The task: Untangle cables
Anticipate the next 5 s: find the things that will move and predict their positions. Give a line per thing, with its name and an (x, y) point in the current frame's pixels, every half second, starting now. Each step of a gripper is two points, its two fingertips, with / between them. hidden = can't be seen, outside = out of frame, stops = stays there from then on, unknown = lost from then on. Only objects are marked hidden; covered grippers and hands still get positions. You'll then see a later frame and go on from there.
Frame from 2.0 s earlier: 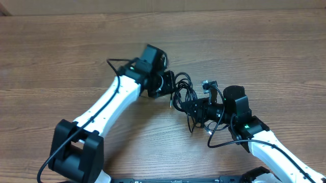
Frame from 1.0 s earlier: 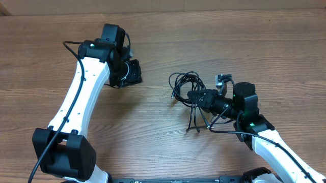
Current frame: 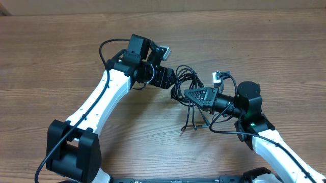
single black cable: (188, 93) (189, 89) (189, 84) (187, 85) (184, 88) (185, 85) (185, 82) (186, 79) (184, 85) (183, 97) (182, 97)
coiled black cable bundle: (190, 94) (190, 90) (190, 85) (188, 86) (185, 89) (186, 86) (186, 83) (187, 80) (185, 86) (183, 98) (183, 98)
robot's left gripper: (163, 76)/(177, 80) (140, 75)/(154, 69) (155, 81)/(168, 80) (163, 78)/(176, 80) (169, 61)/(175, 64) (166, 62)/(174, 64) (134, 64)/(147, 59) (124, 85)/(141, 76) (118, 107)/(137, 97) (112, 114)/(134, 108) (107, 122)/(131, 119)
robot's right gripper: (185, 93)/(185, 93) (188, 85)/(188, 85) (188, 79)/(188, 79) (186, 81)/(186, 81) (184, 89)/(184, 89) (181, 92)/(181, 92) (184, 92)/(184, 92) (185, 84)/(185, 84) (182, 92)/(182, 92) (182, 100)/(182, 100) (181, 100)/(181, 100)

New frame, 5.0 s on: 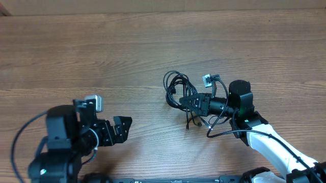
single black cable: (182, 97) (179, 96) (175, 95) (172, 96) (169, 99) (166, 100) (162, 99) (161, 104) (165, 108) (168, 110) (169, 102)
coiled black cable bundle: (183, 98) (180, 97) (176, 96) (173, 98) (170, 100) (167, 102) (163, 101) (162, 105) (166, 110) (170, 111) (170, 103)
robot's left gripper: (107, 122)/(131, 119) (125, 120)/(142, 116) (127, 112)/(144, 108) (148, 106)/(162, 96) (158, 99)/(162, 92) (159, 94)/(159, 93) (155, 93)/(155, 93) (148, 97)/(148, 97) (160, 108)/(160, 108) (158, 103)/(164, 111) (148, 101)/(161, 104)
robot's right gripper: (181, 100)/(181, 100) (181, 99)/(181, 99) (174, 98)/(174, 98) (171, 97)/(171, 97) (163, 103)/(163, 103) (166, 107)/(168, 107) (174, 105)/(188, 106) (171, 105)/(188, 101) (169, 112)/(186, 101) (171, 106)/(171, 106) (174, 99)/(174, 99)

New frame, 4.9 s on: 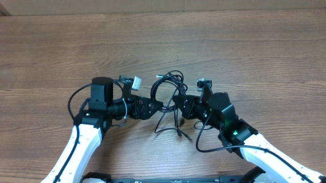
single black cable: (170, 101) (163, 103) (147, 94) (159, 100) (162, 100) (168, 99) (171, 98) (170, 99) (170, 100) (176, 104) (182, 109)
coiled black cable bundle: (171, 102) (164, 104) (149, 95) (160, 101) (163, 101) (169, 99) (173, 99) (171, 100) (171, 101) (177, 106) (182, 111)
robot's left gripper: (149, 102)/(162, 104) (153, 100)/(158, 101) (136, 89)/(137, 89) (148, 95)/(148, 95) (151, 96)/(151, 96) (164, 101)/(165, 101) (163, 96)/(163, 97) (160, 91)/(160, 91) (170, 96)/(170, 96) (166, 92)/(166, 92) (165, 98)/(165, 98)
robot's right gripper: (175, 98)/(176, 98) (171, 103)/(171, 103) (184, 109)/(189, 110) (175, 97)/(183, 96) (176, 99)/(180, 98) (171, 101)/(177, 100) (182, 101)/(194, 102) (181, 99)/(193, 96) (177, 94)/(192, 91) (177, 84)/(193, 84) (174, 94)/(182, 91)

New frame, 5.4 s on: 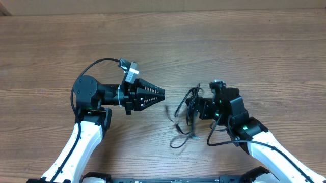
single black cable: (187, 112) (182, 110) (181, 111) (181, 111) (181, 111) (173, 107) (165, 103) (149, 100) (127, 97) (116, 96) (147, 102)
coiled black cable bundle: (187, 115) (182, 114) (182, 115) (182, 115) (182, 115) (175, 110) (167, 106) (152, 102) (131, 99) (121, 97) (149, 104)
robot's left gripper: (164, 93)/(164, 97) (158, 88)/(162, 90) (140, 99)/(156, 95) (136, 98)/(154, 94) (128, 96)/(147, 91) (127, 96)/(147, 91) (127, 96)/(147, 91) (138, 96)/(151, 93) (93, 107)/(93, 107) (122, 88)/(123, 88) (145, 94)/(145, 94)
robot's right gripper: (188, 101)/(204, 102) (185, 101)/(202, 96) (183, 100)/(192, 98) (179, 89)/(184, 91) (173, 88)/(177, 90) (168, 83)/(168, 83) (160, 85)/(160, 85) (160, 87)/(160, 87) (218, 83)/(218, 83) (201, 81)/(214, 83) (175, 97)/(189, 94)

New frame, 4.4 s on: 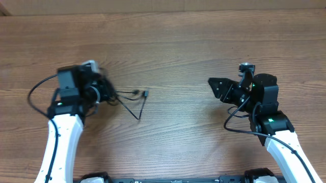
single black cable: (110, 95) (140, 100) (150, 104) (155, 106) (155, 106) (136, 93) (134, 99) (137, 104) (137, 96) (130, 90) (98, 106)
coiled black cable bundle: (115, 96) (143, 102) (152, 106) (157, 109) (157, 109) (142, 98) (139, 101) (142, 105) (176, 104) (212, 103) (222, 108)
robot's left gripper: (111, 85)/(111, 85) (144, 94)/(145, 94) (152, 99)/(152, 99) (159, 103)/(159, 104) (159, 98)/(160, 98) (137, 85)/(137, 85) (131, 84)/(132, 84) (132, 84)/(132, 85) (117, 71)/(117, 71) (67, 74)/(67, 74) (20, 86)/(20, 85)
robot's right gripper: (209, 81)/(218, 83) (181, 93)/(195, 91) (160, 96)/(171, 95) (159, 94)/(168, 94) (179, 99)/(179, 99) (204, 96)/(204, 96) (172, 95)/(178, 95) (156, 110)/(162, 110) (203, 107)/(203, 107) (246, 99)/(246, 99) (261, 106)/(261, 106)

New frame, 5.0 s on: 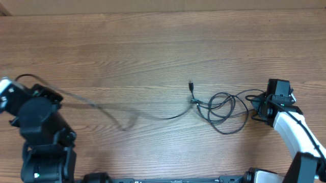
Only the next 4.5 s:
single black cable: (98, 106) (71, 84) (43, 63) (50, 62) (60, 71) (59, 74) stops
robot's left gripper: (20, 86)/(20, 85) outside outside outside (29, 54)/(49, 41) outside (34, 24)/(54, 5) (56, 29)/(82, 15) (107, 42)/(137, 38) (103, 88)/(131, 81)
robot's right gripper: (261, 106)/(261, 106) (257, 105)/(263, 113) (252, 99)/(265, 119) stops

